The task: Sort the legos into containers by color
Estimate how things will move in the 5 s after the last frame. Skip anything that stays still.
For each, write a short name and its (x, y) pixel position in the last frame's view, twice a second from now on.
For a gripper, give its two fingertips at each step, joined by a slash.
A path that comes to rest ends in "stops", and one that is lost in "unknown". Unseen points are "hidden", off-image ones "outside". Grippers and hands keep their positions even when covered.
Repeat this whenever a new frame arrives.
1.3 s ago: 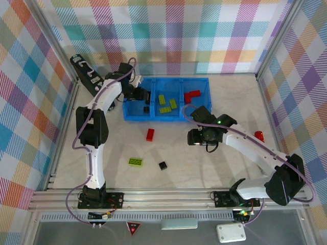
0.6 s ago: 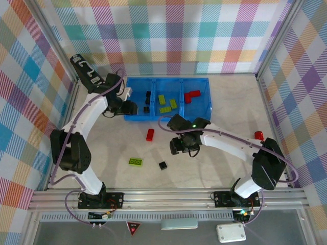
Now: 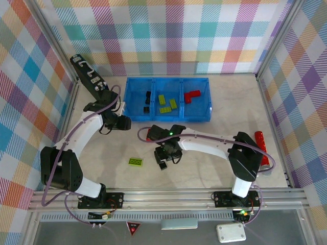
robot's left gripper: (119, 126)/(128, 126) (118, 124)/(127, 125) (117, 124)/(126, 124) (113, 123)/(122, 123) (109, 121)/(118, 121) (107, 120)/(117, 119) stops
robot's right gripper: (161, 160)/(172, 157) (158, 168)/(169, 164) (159, 167)/(167, 165) (155, 162)/(162, 159) (142, 139)/(148, 137) (134, 119)/(140, 118) (137, 115)/(143, 114) (134, 112)/(140, 112) (132, 113)/(140, 112) (131, 110)/(139, 109) (137, 116)/(146, 115)

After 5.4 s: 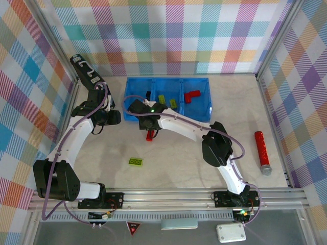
red lego brick: (150, 135) hidden hidden hidden hidden hidden hidden hidden hidden (195, 104) (194, 104)
robot's right gripper: (145, 124)/(155, 124) (144, 129)/(155, 130) (146, 135)/(155, 136) (147, 135)/(154, 136) (149, 135)/(155, 136) (166, 140)/(171, 140) (184, 138)/(189, 137) (191, 121)/(196, 120) (192, 102)/(198, 103) stops

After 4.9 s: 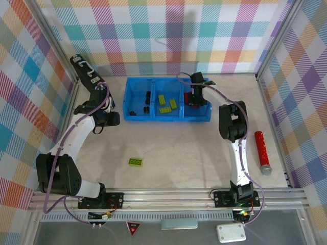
robot's left gripper: (106, 121)/(116, 120) (107, 121)/(116, 121) (107, 121)/(116, 121) (108, 121)/(118, 121) (116, 127)/(126, 126) (123, 148)/(137, 148) (126, 157)/(142, 159) (130, 162)/(145, 164) (132, 162)/(145, 164) (136, 156)/(148, 158) (148, 140)/(160, 143)
robot's right gripper: (192, 104)/(197, 104) (188, 104)/(194, 104) (188, 103)/(195, 103) (190, 100)/(197, 101) (193, 108)/(201, 109) (196, 114)/(204, 115) (197, 114)/(205, 116) (197, 115)/(205, 116) (198, 115)/(206, 116) (199, 114)/(207, 115) (204, 118)/(212, 119)

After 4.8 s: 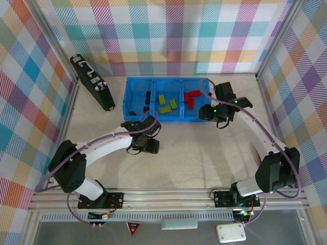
robot's left gripper: (142, 147)/(154, 149) (158, 129)/(169, 132) (163, 112)/(174, 114) (162, 98)/(173, 99) (164, 96)/(174, 96) (165, 93)/(176, 93) (165, 93)/(176, 93) (161, 79)/(174, 79) (136, 96)/(154, 97) (93, 123)/(112, 120) (93, 124)/(110, 118)
robot's right gripper: (201, 116)/(210, 117) (207, 122)/(216, 123) (210, 125)/(219, 126) (212, 127)/(221, 128) (212, 128)/(221, 129) (212, 127)/(221, 128) (211, 127)/(222, 128) (208, 125)/(225, 127) (215, 125)/(234, 127) (222, 126)/(240, 128) (217, 117)/(235, 118)

